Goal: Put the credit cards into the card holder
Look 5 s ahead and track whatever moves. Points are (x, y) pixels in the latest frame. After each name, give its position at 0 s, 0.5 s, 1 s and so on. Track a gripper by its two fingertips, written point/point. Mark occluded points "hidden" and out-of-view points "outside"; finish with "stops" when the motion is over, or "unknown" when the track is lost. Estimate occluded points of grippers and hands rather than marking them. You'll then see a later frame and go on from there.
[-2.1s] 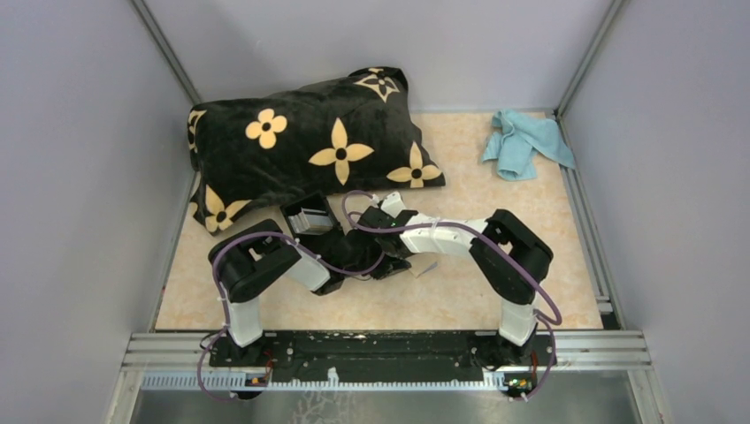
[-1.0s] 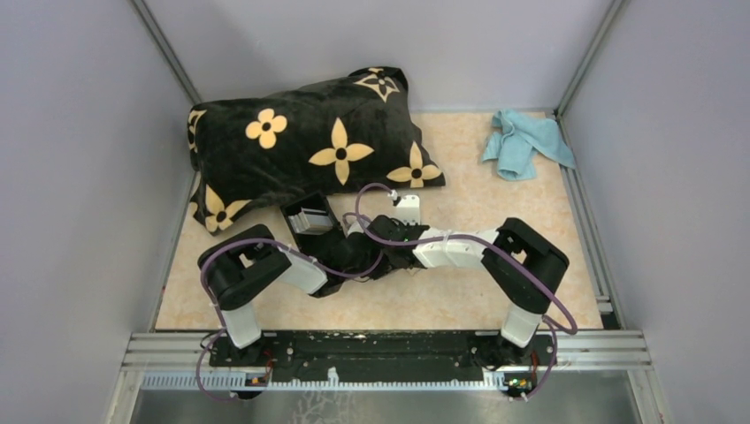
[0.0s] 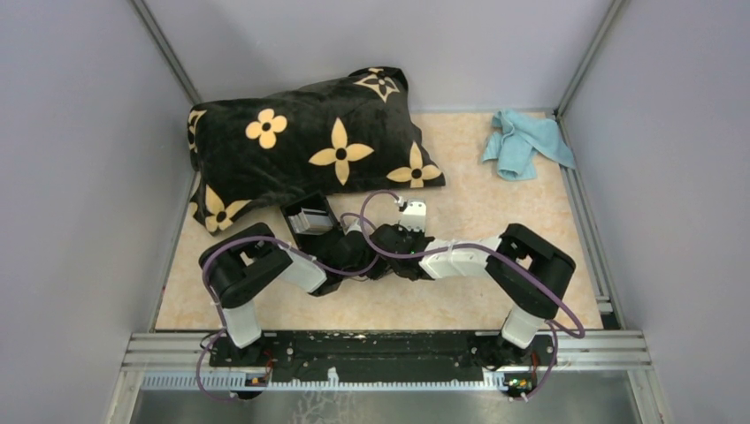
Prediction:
robot's right gripper: (409, 247)/(409, 247) (409, 247)/(409, 247) (412, 254)/(412, 254) (415, 269)/(416, 269) (419, 272)/(423, 271) (422, 269)/(427, 267) (419, 270)/(425, 267) (416, 265)/(421, 261) (418, 262)/(421, 260) stops

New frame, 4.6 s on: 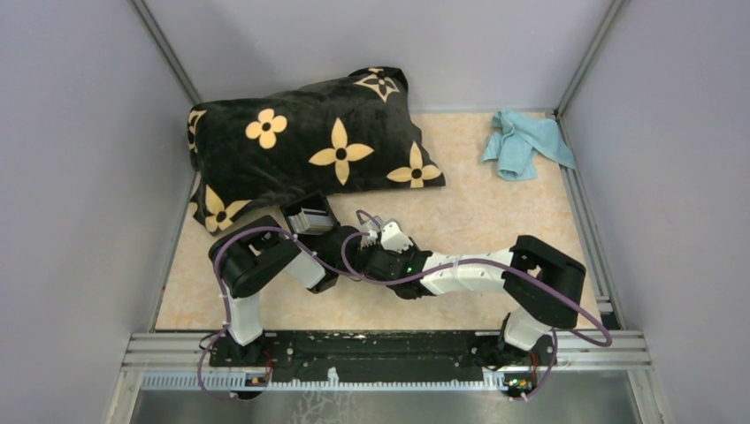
robot's right gripper: (420, 260)/(423, 258) (420, 259)/(420, 259) (419, 260)/(419, 260) (418, 261)/(418, 261) (418, 262)/(418, 262) (420, 261)/(420, 261) (419, 261)/(419, 261) (421, 265)/(421, 265) (425, 270)/(425, 270) (430, 273)/(430, 273) (430, 276)/(435, 278)

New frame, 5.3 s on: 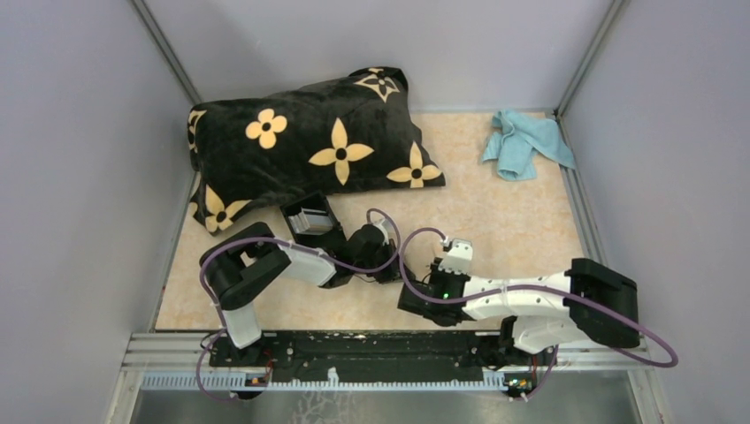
robot's right gripper: (438, 277)/(445, 278) (418, 263)/(429, 262) (412, 263)/(422, 260) (407, 262)/(417, 259) (412, 261)/(421, 258) (413, 260)/(419, 257) (414, 257)/(417, 256) stops

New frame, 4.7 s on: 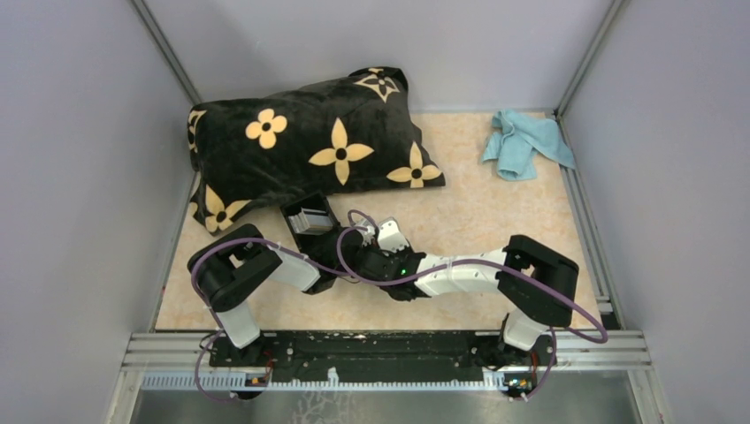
robot's left gripper: (401, 273)/(401, 273) (401, 273)/(401, 273) (401, 273)/(401, 273) (401, 273)/(401, 273) (400, 273)/(400, 273) (399, 273)/(399, 273) (394, 270)/(397, 269) (392, 261)/(397, 260) (379, 263)/(385, 261) (375, 265)/(381, 264) (367, 255)/(373, 254)

